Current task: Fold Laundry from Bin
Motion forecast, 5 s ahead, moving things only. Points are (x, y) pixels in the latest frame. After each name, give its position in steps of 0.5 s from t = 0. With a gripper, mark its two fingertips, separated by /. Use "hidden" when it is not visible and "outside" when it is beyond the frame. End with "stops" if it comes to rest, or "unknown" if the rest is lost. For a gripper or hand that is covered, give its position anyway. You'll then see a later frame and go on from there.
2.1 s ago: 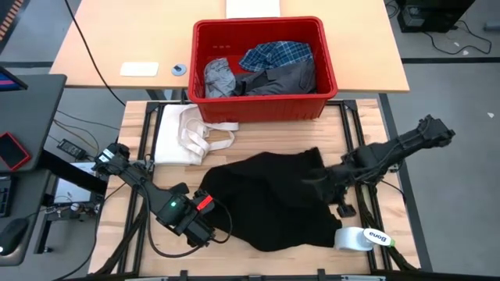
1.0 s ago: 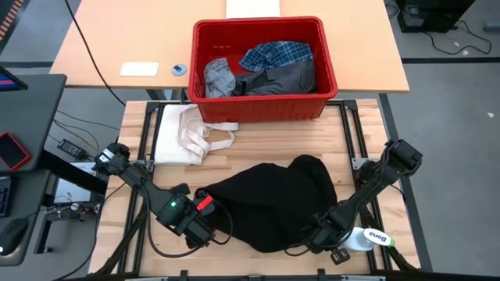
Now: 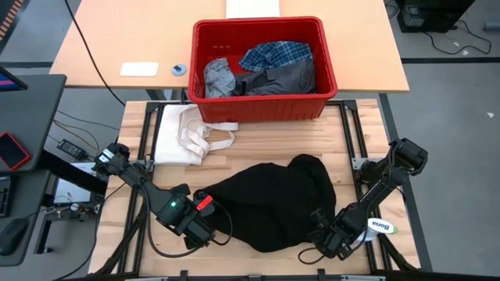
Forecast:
black T-shirt: (270, 205) (273, 213) (273, 215) (270, 208) (266, 153) (259, 140) (259, 159) (259, 178) (259, 193) (256, 197) (254, 198)
robot's left gripper: (193, 216)/(193, 217) (191, 217)/(192, 218) (191, 216)/(192, 218) (194, 207)/(195, 208) (192, 136)/(193, 136) (187, 144)/(187, 145) (198, 202)/(198, 203) (181, 233)/(181, 234) (179, 242)/(179, 243) (172, 243)/(172, 244) (172, 241)/(172, 242)
robot's right gripper: (327, 241)/(322, 234) (332, 258)/(332, 258) (323, 221)/(322, 220) (306, 194)/(306, 193) (322, 105)/(323, 103) (331, 149)/(331, 148) (319, 206)/(319, 205) (336, 214)/(335, 212) (339, 215)/(337, 210) (342, 214)/(335, 201) (301, 227)/(294, 216)

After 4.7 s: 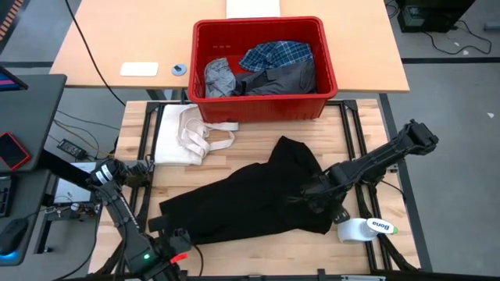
black T-shirt: (254, 198) (254, 198) (254, 198) (256, 200) (259, 204) (260, 205) (259, 206) (257, 209) (253, 213) stops
robot's left gripper: (171, 243)/(171, 244) (172, 241)/(172, 242) (173, 241)/(173, 243) (172, 241)/(172, 242) (172, 241)/(172, 242) (171, 240)/(171, 241) (171, 241)/(172, 242) (182, 251)/(183, 255) (179, 257)/(184, 274) (192, 230)/(199, 241) (178, 232)/(184, 241)
robot's right gripper: (328, 214)/(322, 202) (296, 230)/(290, 218) (296, 227)/(292, 220) (310, 228)/(309, 228) (344, 221)/(344, 220) (329, 240)/(329, 240) (331, 240)/(325, 232) (309, 223)/(303, 210) (302, 214)/(298, 202) (300, 183)/(301, 172) (304, 155)/(310, 147)

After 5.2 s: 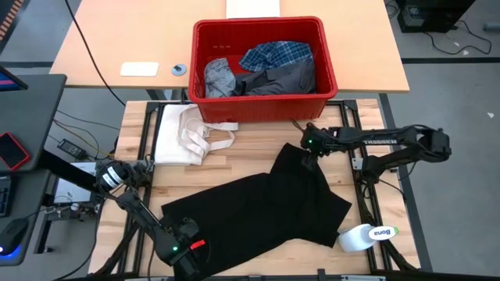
black T-shirt: (252, 214) (252, 214) (259, 205) (259, 205) (255, 208) (249, 208) (244, 209) (241, 209) stops
robot's left gripper: (177, 233)/(183, 241) (177, 233)/(183, 241) (175, 228)/(181, 236) (194, 207)/(200, 215) (175, 217)/(179, 226) (158, 230)/(162, 239) (154, 222)/(159, 230) (193, 221)/(199, 230) (220, 206)/(226, 214) (213, 210)/(218, 218) (212, 210)/(218, 218)
robot's right gripper: (305, 156)/(310, 149) (306, 154)/(307, 154) (322, 142)/(322, 142) (317, 146)/(317, 145) (319, 149)/(319, 149) (326, 144)/(327, 144) (316, 131)/(321, 127) (305, 157)/(311, 152) (327, 194)/(331, 187) (326, 192)/(330, 185) (327, 194)/(328, 191)

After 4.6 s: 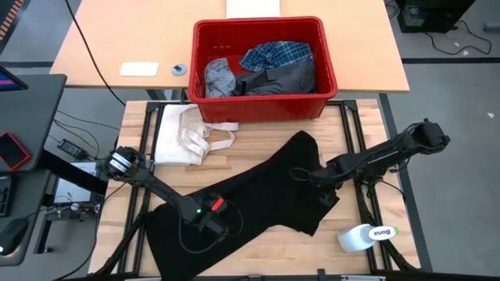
robot's left gripper: (213, 210)/(218, 218) (211, 212)/(217, 220) (200, 220)/(205, 228) (203, 216)/(209, 224) (206, 212)/(211, 220) (213, 208)/(219, 216) (241, 214)/(245, 223) (254, 202)/(258, 211) (248, 201)/(253, 209) (244, 204)/(248, 212) (240, 204)/(245, 213)
robot's right gripper: (327, 194)/(330, 187) (327, 192)/(328, 192) (339, 188)/(340, 188) (337, 194)/(341, 188) (311, 206)/(311, 198) (311, 212)/(310, 206) (312, 212)/(312, 209) (307, 228)/(305, 224) (307, 246)/(305, 238) (303, 242)/(300, 233) (305, 239)/(304, 239)

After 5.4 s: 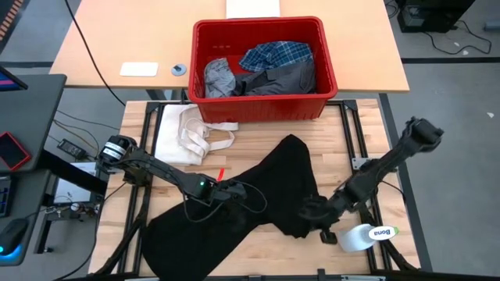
black T-shirt: (235, 210) (236, 210) (237, 208) (237, 207) (237, 207) (237, 207) (237, 207) (241, 208) (246, 210) stops
robot's left gripper: (239, 207)/(244, 215) (248, 212)/(252, 221) (263, 198)/(267, 207) (251, 197)/(256, 205) (228, 214)/(232, 223) (209, 213)/(214, 221) (199, 217)/(204, 225) (198, 217)/(204, 225) (195, 217)/(201, 224) (207, 224)/(213, 232) (208, 222)/(213, 230)
robot's right gripper: (308, 226)/(308, 226) (290, 159)/(290, 158) (262, 144)/(262, 143) (287, 175)/(288, 165) (318, 211)/(317, 201) (331, 209)/(331, 199) (329, 206)/(330, 195) (316, 215)/(315, 207) (339, 207)/(338, 200) (321, 202)/(322, 194) (270, 183)/(272, 175)

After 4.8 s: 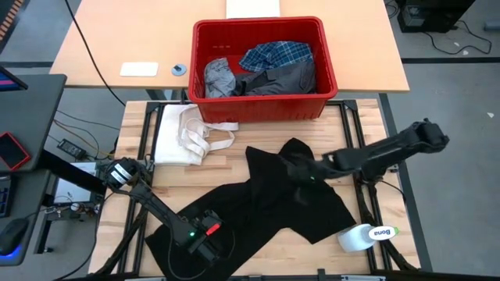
black T-shirt: (249, 211) (249, 211) (249, 211) (250, 213) (252, 217) (254, 220) (255, 221) (256, 219) (257, 213) (256, 207) (255, 201)
robot's left gripper: (207, 223)/(213, 231) (209, 221)/(214, 229) (206, 220)/(212, 229) (204, 218)/(209, 226) (203, 219)/(208, 228) (202, 220)/(207, 228) (199, 218)/(204, 226) (207, 219)/(213, 228) (196, 226)/(201, 235) (193, 238)/(195, 248) (212, 267)/(211, 279)
robot's right gripper: (283, 187)/(284, 180) (258, 182)/(261, 171) (260, 177)/(260, 176) (296, 191)/(296, 191) (332, 222)/(332, 222) (340, 246)/(340, 245) (337, 244)/(337, 238) (310, 187)/(312, 181) (302, 163)/(304, 158) (297, 137)/(300, 133) (301, 170)/(303, 165)

